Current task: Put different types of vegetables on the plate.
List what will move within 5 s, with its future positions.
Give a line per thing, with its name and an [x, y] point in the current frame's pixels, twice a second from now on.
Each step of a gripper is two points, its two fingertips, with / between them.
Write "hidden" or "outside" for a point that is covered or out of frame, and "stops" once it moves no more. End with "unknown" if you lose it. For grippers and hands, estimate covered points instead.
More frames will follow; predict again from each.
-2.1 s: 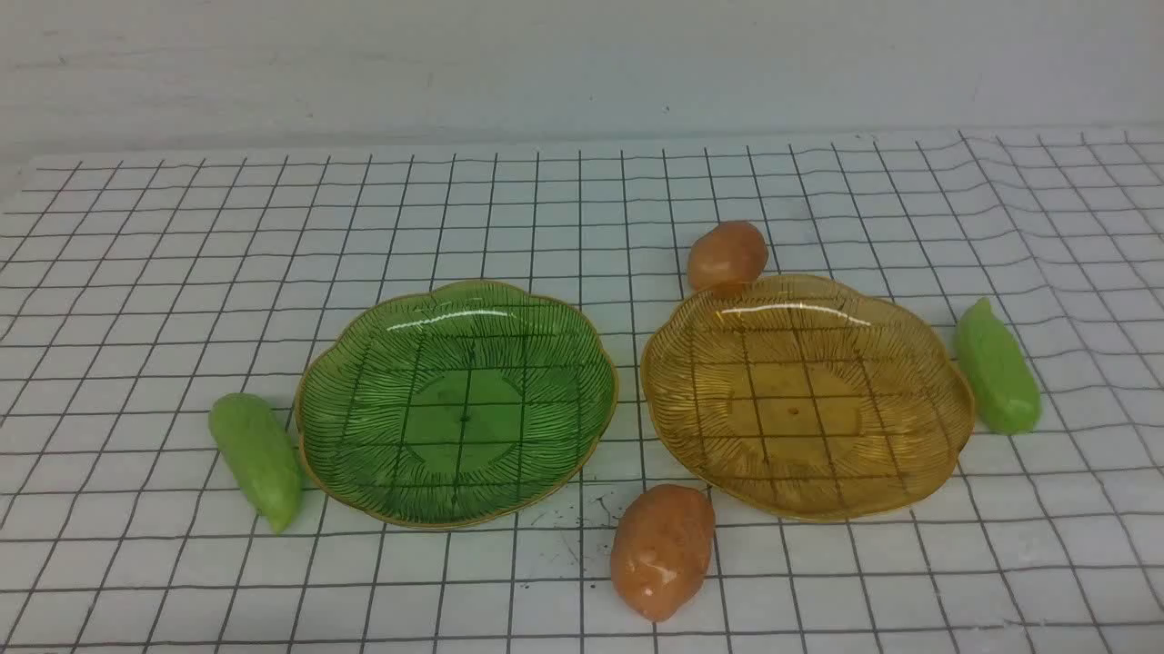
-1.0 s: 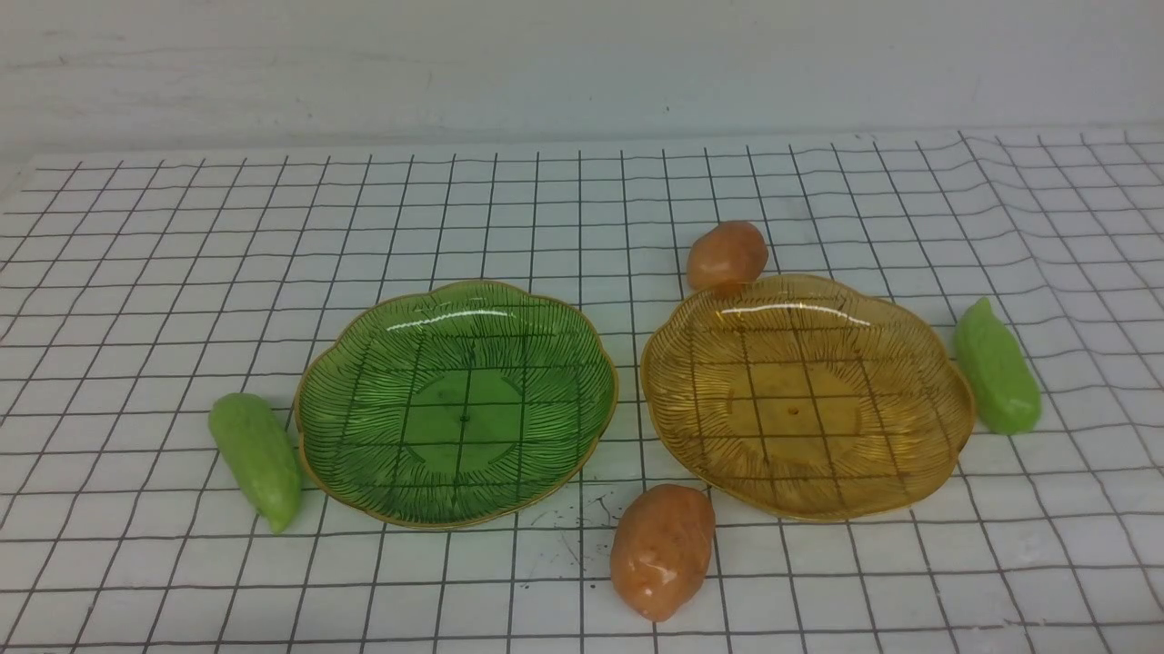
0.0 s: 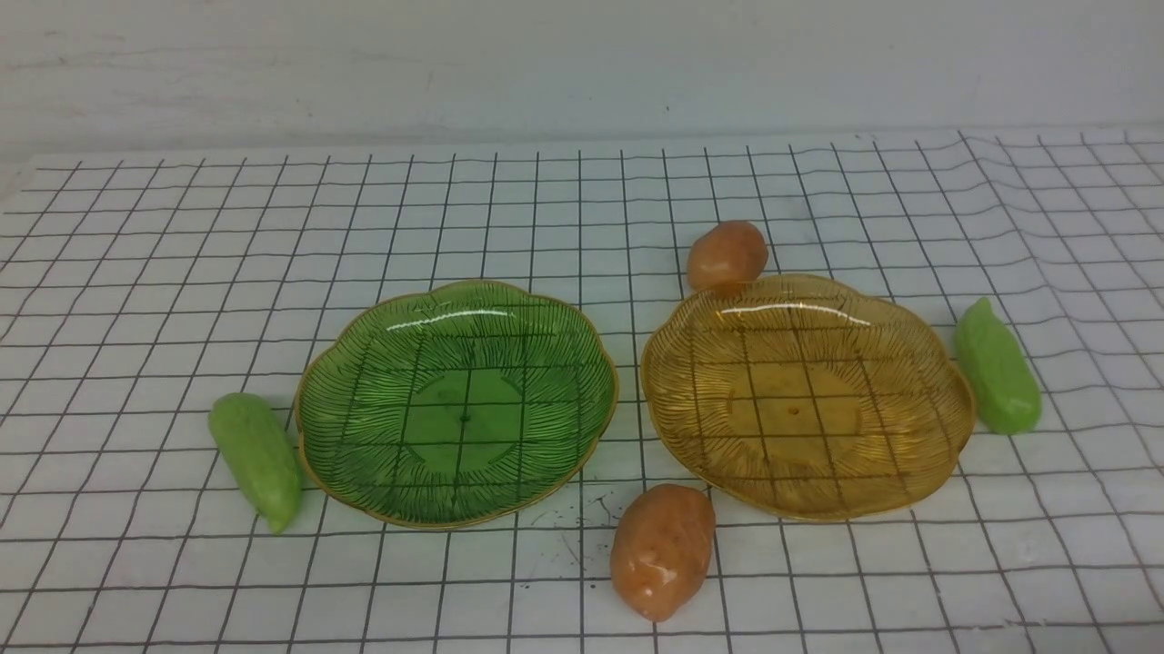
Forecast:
green gourd: [256, 460] [256, 460] [256, 460] [256, 460] [256, 460] [244, 452] [232, 412] [401, 385] [495, 404] [528, 414] [511, 409]
green gourd: [998, 369] [998, 369] [998, 369] [998, 369] [998, 369] [998, 369] [998, 369] [998, 369] [998, 369] [1004, 365] [890, 307]
robot's left gripper: outside [131, 571]/[131, 571] [162, 498]/[162, 498] [159, 393]/[163, 392] [186, 416]/[262, 387] [221, 449]/[280, 423] [187, 356]/[243, 339] [398, 327]/[445, 338] [397, 347]/[459, 351] [397, 263]/[397, 263] [332, 272]/[332, 272]
robot's right gripper: outside outside outside outside outside outside outside outside [1061, 289]/[1095, 295] [962, 340]/[1036, 358] [958, 188]/[1003, 208]

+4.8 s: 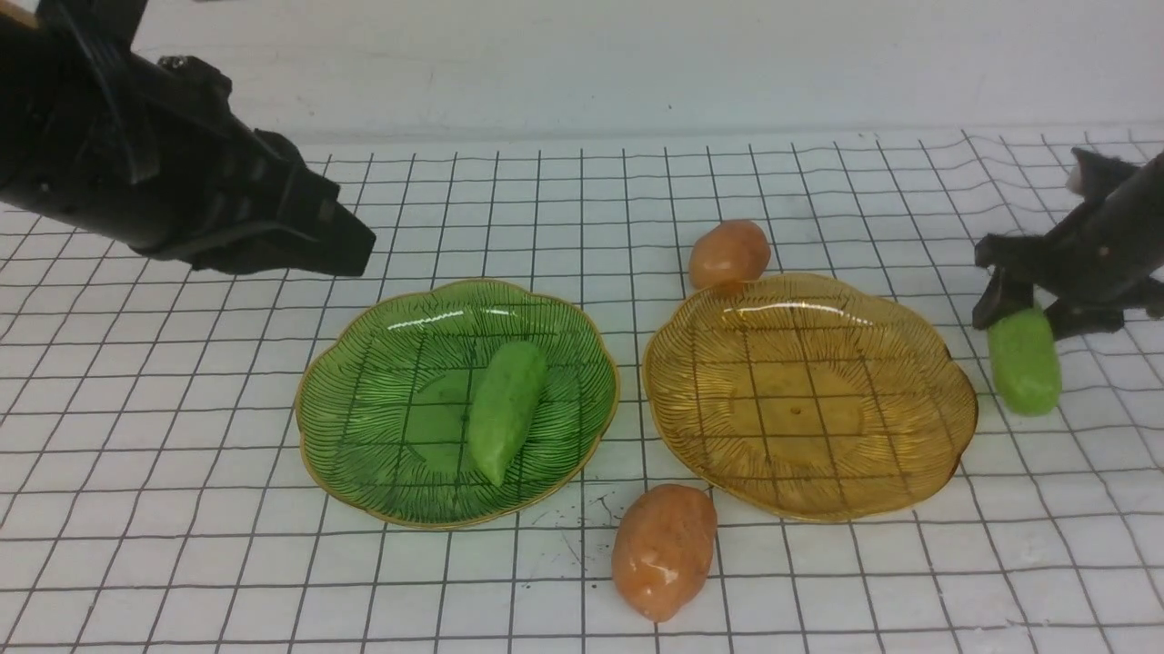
green gourd: [1022, 354] [693, 236] [482, 345] [427, 375] [411, 384] [395, 394] stops
large brown potato: [662, 550] [662, 550] [662, 550] [662, 550] [662, 550] [662, 550] [662, 550] [687, 470] [721, 398] [749, 367] [795, 352]
robot's left gripper: [363, 251]/[363, 251] [316, 270]/[316, 270] [312, 280]/[312, 280] [309, 302]/[309, 302] [505, 423]/[505, 423] [639, 495]/[687, 519] [638, 525]/[721, 566] [625, 504]/[703, 541] [718, 355]/[792, 387] [706, 364]/[785, 400] [634, 382]/[671, 406]
robot's right gripper: [980, 326]/[1028, 338] [643, 168]/[686, 184] [412, 283]/[461, 298] [422, 277]/[480, 298] [889, 117]/[890, 117] [1054, 28]/[1055, 28] [1014, 24]/[1014, 24] [1013, 24]/[1013, 24] [1034, 65]/[1034, 65] [981, 65]/[981, 65] [987, 54]/[987, 54]

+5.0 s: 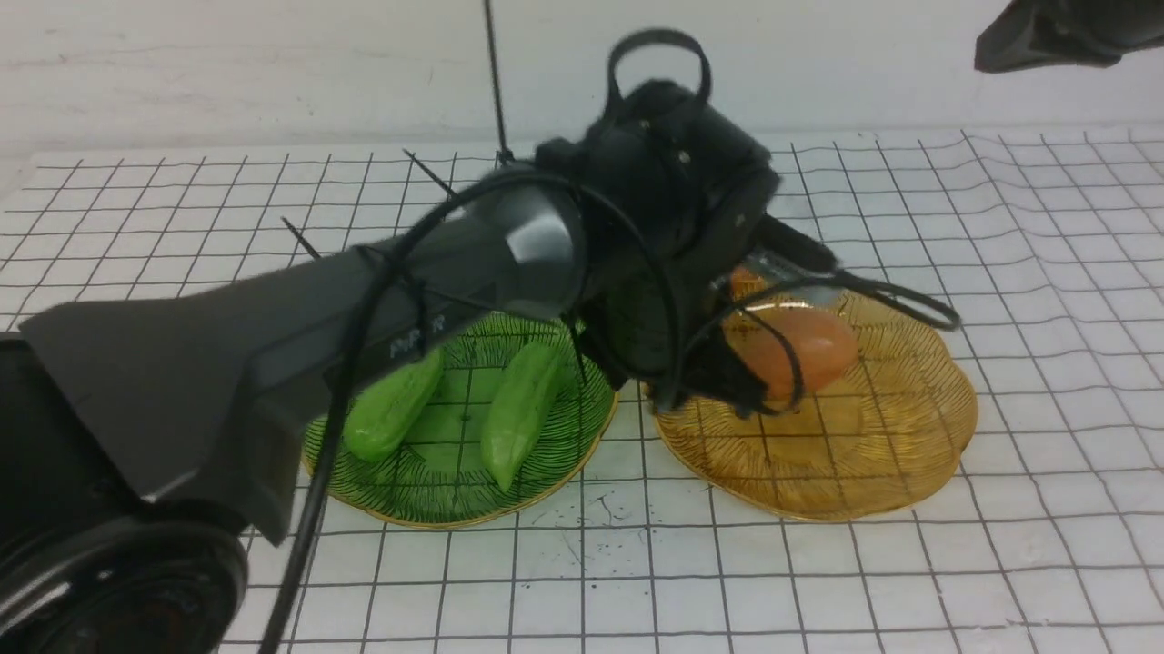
large brown potato: [795, 352] [875, 426] [836, 400] [824, 394] [835, 395] [850, 398] [860, 402] [870, 405] [873, 407] [865, 408] [857, 409]
small brown potato: [727, 258] [727, 258] [727, 258] [726, 260] [758, 185] [790, 131] [782, 233] [774, 335] [769, 396] stops
robot's left gripper: [634, 382]/[671, 406] [496, 209]/[496, 209] [450, 133]/[450, 133] [450, 133]/[450, 133] [450, 133]/[450, 133] [450, 133]/[450, 133] [453, 130]/[453, 130] [263, 60]/[263, 60] outside outside outside
robot's right gripper: [987, 54]/[987, 54] [795, 155]/[824, 168] [729, 230]/[791, 255] [710, 227]/[771, 251] [717, 230]/[759, 246] [816, 101]/[857, 123] [747, 290]/[802, 289] [742, 344]/[817, 344] [1027, 8]/[1036, 7] outside outside

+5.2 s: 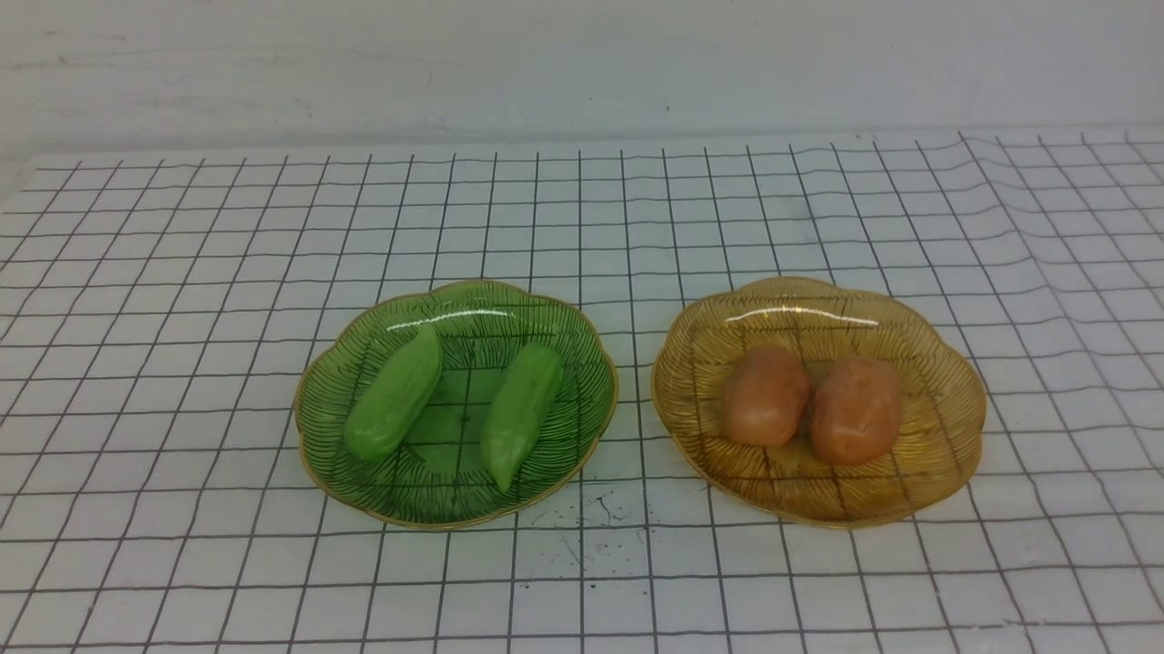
robot's left gripper: outside outside [60, 562]/[60, 562] outside stops

